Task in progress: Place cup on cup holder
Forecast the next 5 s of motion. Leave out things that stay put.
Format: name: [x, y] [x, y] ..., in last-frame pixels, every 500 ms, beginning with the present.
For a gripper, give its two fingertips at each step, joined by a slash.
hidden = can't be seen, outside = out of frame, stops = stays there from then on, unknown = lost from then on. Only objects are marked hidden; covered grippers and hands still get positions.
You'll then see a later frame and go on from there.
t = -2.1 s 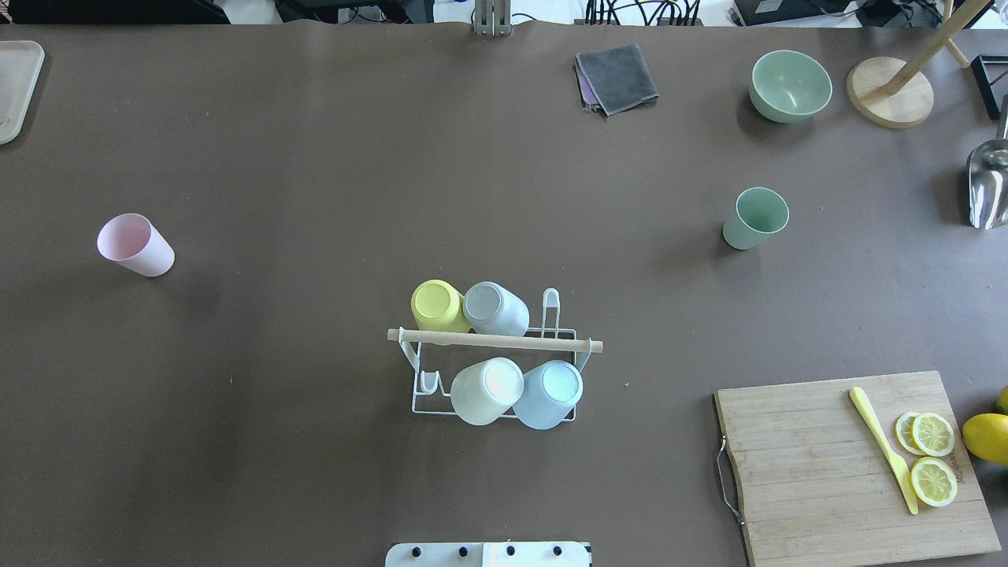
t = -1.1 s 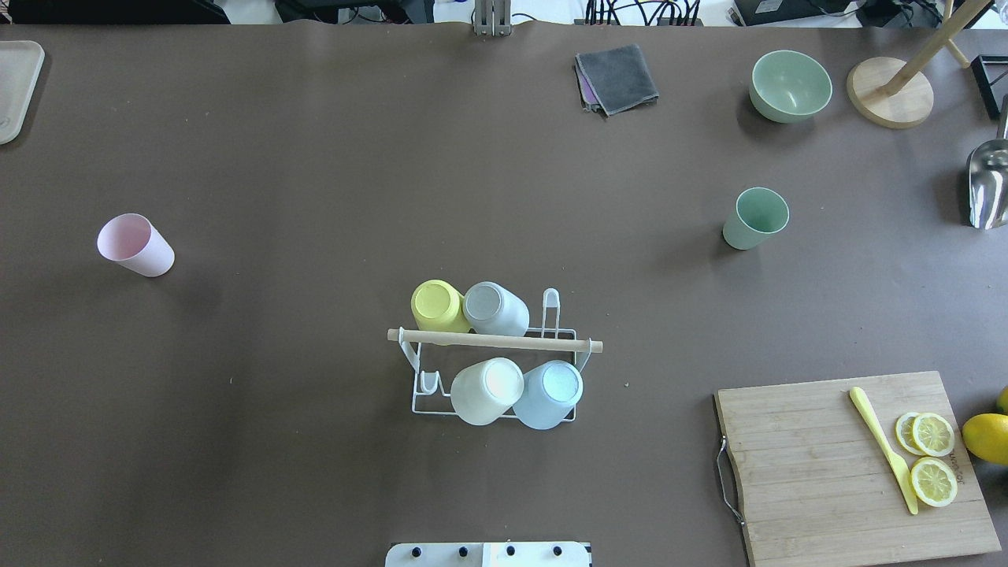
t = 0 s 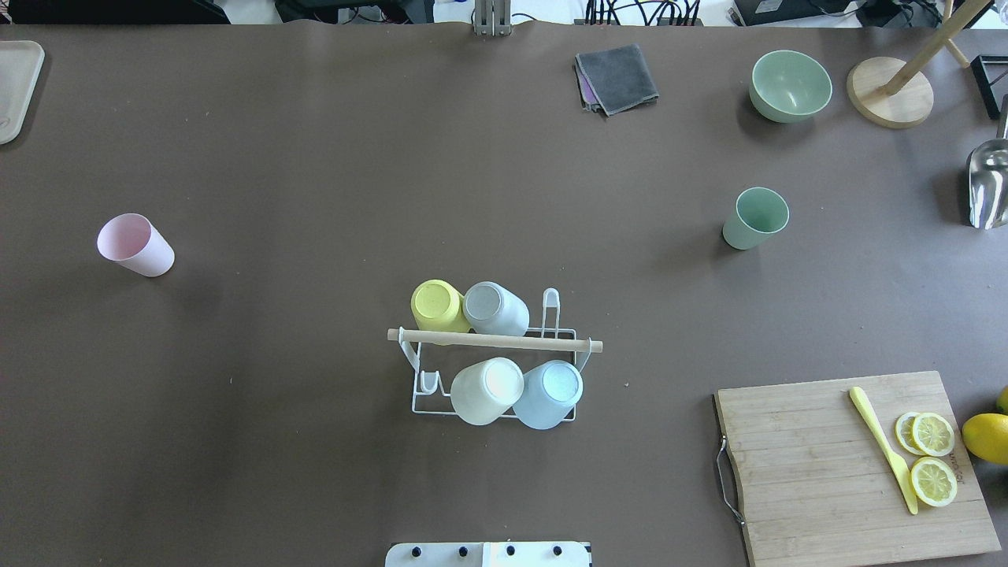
robot's left gripper: outside outside outside outside outside outside outside outside outside outside outside/[59, 166]
robot's right gripper: outside outside [944, 177]/[996, 156] [845, 161]/[894, 130] [772, 159]/[820, 123] [704, 172]/[745, 130] [684, 166]/[719, 120] [699, 197]/[716, 142] [723, 207]/[723, 154] [720, 223]/[716, 174] [728, 238]/[723, 190]

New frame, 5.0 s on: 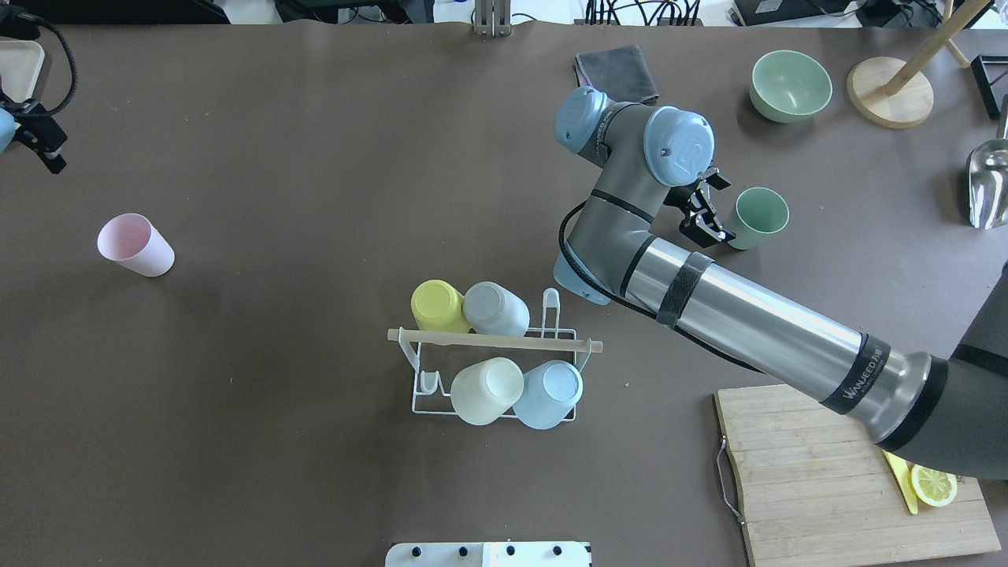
pink cup: [135, 246] [135, 246] [135, 246] [135, 246] [135, 246] [135, 246] [135, 246] [135, 246] [135, 246] [131, 242] [109, 215]
mint green cup: [756, 219] [756, 219] [756, 219] [756, 219] [760, 219] [766, 219] [771, 219] [780, 215] [788, 211] [819, 187] hidden
robot's left gripper: outside/[56, 166] [64, 153]/[124, 168] [118, 183]/[173, 202] [142, 197]/[194, 216] [144, 207]/[190, 231] [138, 216]/[184, 242] [132, 229]/[177, 255] [130, 241]/[174, 268] [127, 248]/[164, 272] [125, 250]/[156, 270] [107, 221]/[136, 242]
robot's right gripper: [727, 238]/[722, 190] [735, 236]/[728, 188] [744, 240]/[736, 192] [754, 245]/[745, 197] [763, 248]/[753, 200] [773, 249]/[762, 201] [776, 251]/[765, 202] [780, 252]/[770, 205] [793, 238]/[784, 202] [823, 210]/[812, 174] [832, 202]/[823, 163]

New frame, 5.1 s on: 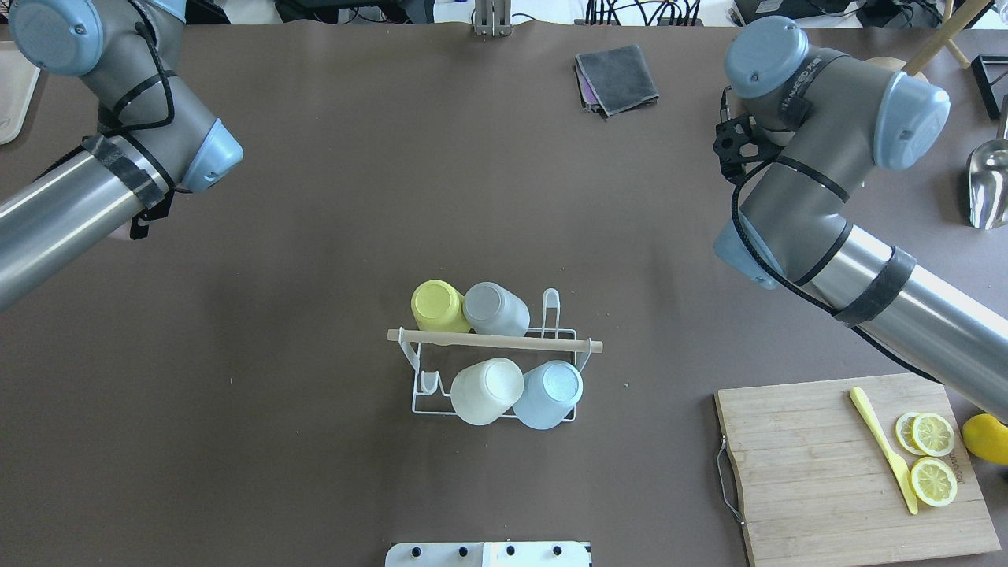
pink cup: [104, 208] [102, 178] hidden hidden hidden [329, 105] [391, 159] [399, 241] [408, 279] [417, 318] [425, 355]
mint green cup: hidden [786, 157] [750, 148] [706, 145] [662, 142] [618, 140] [563, 213] [537, 263] stops
robot's left gripper: [105, 212]/[135, 234] [119, 181]/[151, 205] [188, 155]/[216, 181] [254, 112]/[283, 138] [307, 82]/[338, 108] [364, 79]/[397, 109] [401, 118]/[437, 152] [398, 208]/[438, 246] [404, 276]/[446, 317] [420, 307]/[459, 347] [425, 312]/[464, 352]
robot's right gripper: [828, 200]/[820, 160] [788, 189]/[784, 150] [742, 182]/[741, 143] [664, 177]/[676, 140] [594, 171]/[617, 136] [566, 175]/[595, 140] [523, 236]/[556, 202] [500, 283]/[534, 249] stops

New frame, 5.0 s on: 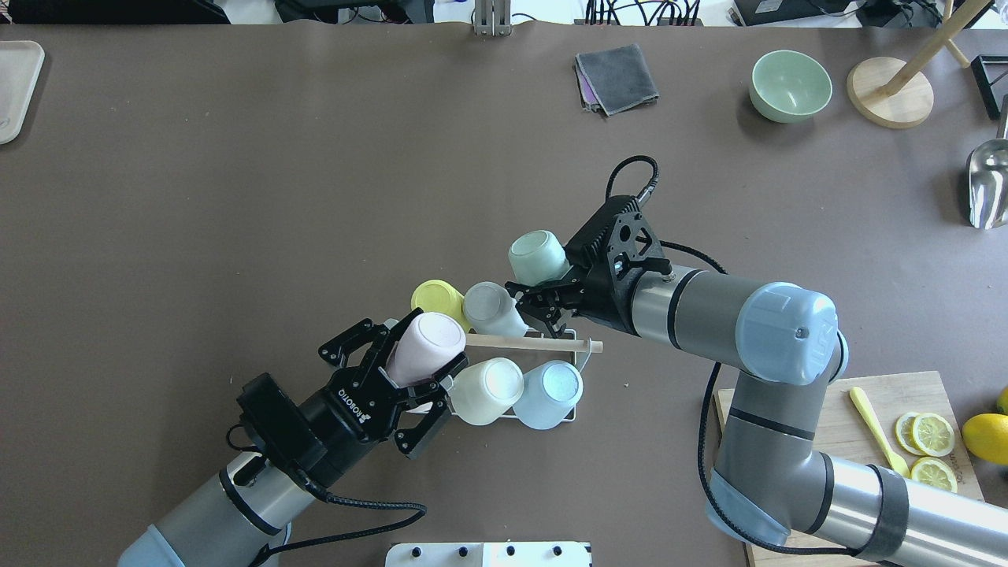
pink cup: [425, 354] [428, 360] [428, 361] [428, 361] [429, 364] [430, 372] [430, 383] stops
mint green cup: [540, 269] [543, 272] [545, 275] [553, 313] stops
robot's left gripper: [425, 312]/[464, 352] [428, 318]/[465, 357] [428, 319]/[466, 358] [429, 319]/[466, 357] [429, 322]/[465, 360] [423, 321]/[466, 367] [412, 291]/[467, 347] [376, 204]/[428, 264] [325, 158]/[376, 206] [292, 160]/[338, 203] [244, 200]/[288, 236]
robot's right gripper: [507, 285]/[540, 251] [509, 288]/[541, 254] [511, 291]/[544, 258] [508, 300]/[553, 256] [508, 301]/[552, 257] [508, 304]/[552, 260] [529, 301]/[576, 256] [633, 255]/[682, 218] [761, 225]/[820, 200] [930, 223]/[1002, 215] outside

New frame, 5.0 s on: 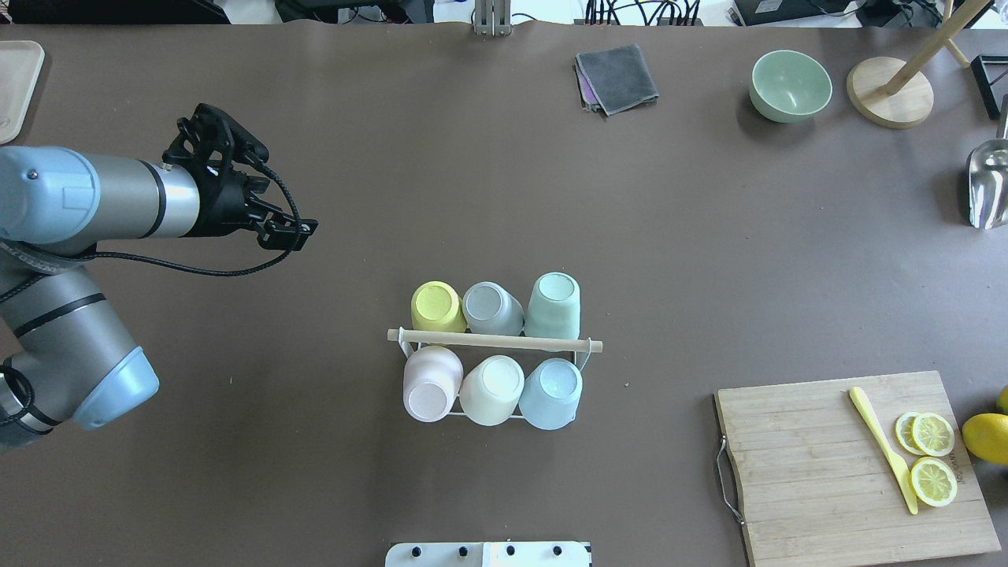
robot's left gripper: [248, 199]/[292, 234] [108, 208]/[165, 227] outside outside outside outside outside stops

